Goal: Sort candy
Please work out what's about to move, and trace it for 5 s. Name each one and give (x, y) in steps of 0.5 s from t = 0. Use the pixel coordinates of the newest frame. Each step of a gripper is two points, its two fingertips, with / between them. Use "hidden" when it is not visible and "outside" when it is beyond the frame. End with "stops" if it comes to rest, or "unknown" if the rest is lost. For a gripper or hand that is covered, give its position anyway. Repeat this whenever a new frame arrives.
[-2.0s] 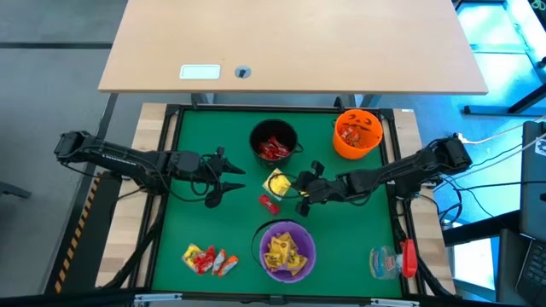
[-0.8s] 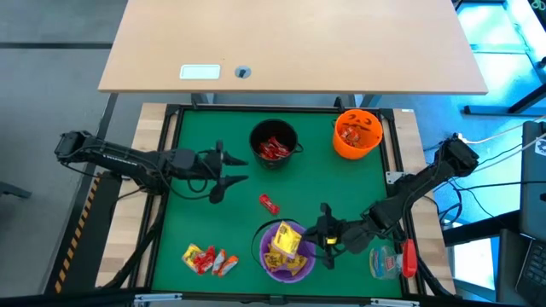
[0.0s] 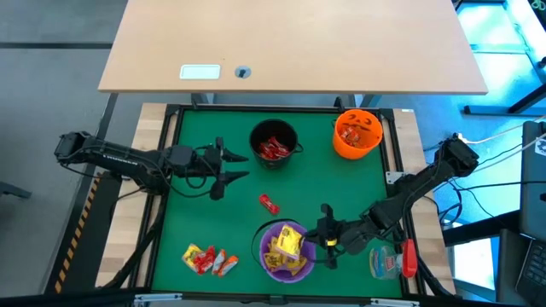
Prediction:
red candy bar: (269, 204) (269, 204) (269, 204) (269, 204) (269, 204) (270, 204) (272, 205) (274, 197) (273, 173) (272, 149) (272, 139)
robot's left gripper: (249, 161)/(249, 172) (251, 175)/(249, 187) (257, 195)/(254, 206) (266, 201)/(261, 214) (266, 194)/(262, 206) (263, 196)/(260, 205) (265, 202)/(264, 206) (264, 200)/(264, 200) (261, 155)/(261, 156) (260, 132)/(260, 135) (243, 165)/(241, 176)
robot's right gripper: (302, 239)/(302, 239) (303, 239)/(303, 236) (297, 236)/(298, 222) (296, 224)/(299, 210) stops

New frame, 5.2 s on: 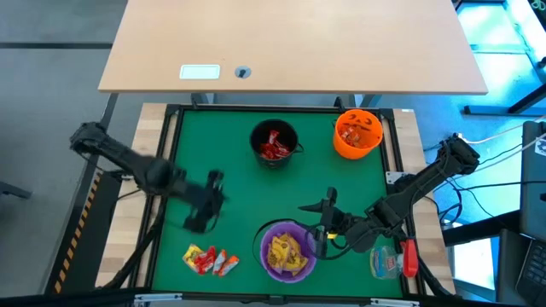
red candy bar: (207, 259) (207, 259) (207, 259) (207, 259) (207, 259) (207, 259) (207, 259) (207, 259) hidden hidden (233, 208)
red candy bar: (200, 260) (200, 260) (200, 260) (200, 260) (200, 260) (200, 260) (200, 260) hidden hidden hidden (216, 243)
robot's left gripper: (230, 201)/(226, 212) (209, 254)/(202, 265) (207, 254)/(199, 270) (207, 251)/(200, 268) (207, 247)/(200, 264) (209, 251)/(203, 268) (208, 254)/(203, 270) (211, 253)/(208, 263) (214, 247)/(214, 249) (222, 228)/(222, 229) (239, 206)/(238, 208)

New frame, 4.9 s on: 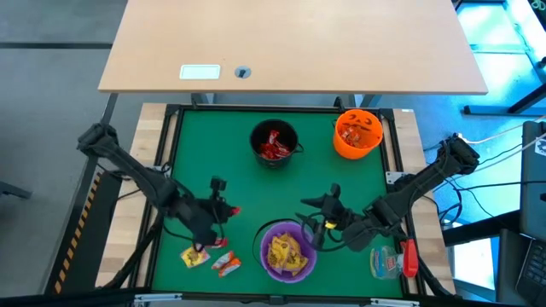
red candy bar: (231, 212) (245, 183) (261, 154) (276, 144) (275, 149) stops
robot's left gripper: (235, 211)/(234, 213) (250, 188)/(249, 190) (267, 157)/(267, 158) (282, 140)/(282, 142) (280, 132)/(279, 142) (255, 133)/(252, 147) (234, 177)/(228, 192) (222, 208)/(215, 222) (208, 233)/(200, 246) (207, 241)/(201, 253) (214, 236)/(210, 248)

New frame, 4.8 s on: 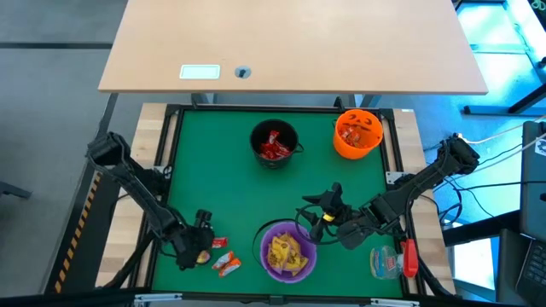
red candy bar: (216, 243) (219, 240) (238, 192) (264, 142) (269, 148) stops
yellow and pink candy packet: (195, 256) (195, 256) (195, 256) (195, 256) (195, 256) (195, 256) (195, 256) (195, 255) (201, 249) (228, 251) (270, 257)
robot's left gripper: (212, 237)/(208, 248) (216, 233)/(214, 241) (234, 191)/(234, 193) (261, 142)/(261, 144) (261, 140)/(261, 153) (211, 209)/(204, 222) (194, 239)/(187, 252) (195, 245)/(189, 258) (199, 247)/(199, 248) (229, 252)/(229, 252) (272, 250)/(272, 250)

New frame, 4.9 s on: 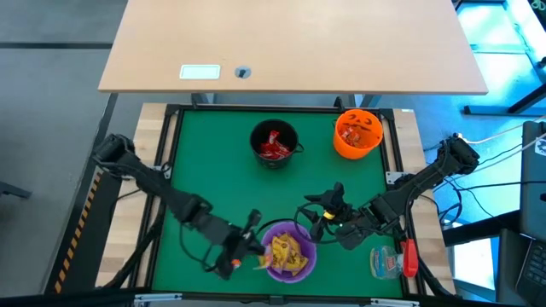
yellow and pink candy packet: (266, 257) (283, 260) stops
orange and white candy: hidden (223, 260) (223, 260) (223, 260) (223, 260) (223, 260) (223, 260) (225, 260) (231, 255) (236, 241) (245, 214)
robot's left gripper: (266, 254)/(266, 254) (282, 243)/(277, 250) (263, 239)/(256, 253) (228, 226)/(223, 239) (217, 225)/(213, 237) (211, 221)/(207, 233) (215, 240)/(209, 255) (220, 259)/(212, 275) (228, 249)/(225, 263) (231, 249)/(231, 250) (237, 214)/(237, 215)

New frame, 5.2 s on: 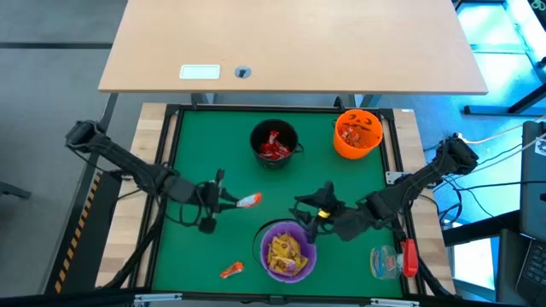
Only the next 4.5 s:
orange and white candy: (249, 200) (253, 198) (255, 198) (256, 198) (258, 199) (260, 195) (262, 188) (269, 185) (278, 182) (283, 181)
robot's left gripper: (243, 206)/(243, 207) (248, 202)/(247, 203) (252, 203)/(252, 204) (253, 202)/(253, 204) (251, 203)/(248, 213) (240, 199)/(234, 213) (222, 187)/(216, 201) (218, 184)/(213, 198) stops
robot's right gripper: (291, 209)/(297, 199) (264, 200)/(269, 188) (253, 204)/(256, 191) (254, 203)/(254, 202) (254, 203)/(255, 201) (256, 200)/(256, 199) (257, 193)/(257, 192) (264, 189)/(264, 188) (270, 183)/(270, 182) (291, 180)/(292, 178)

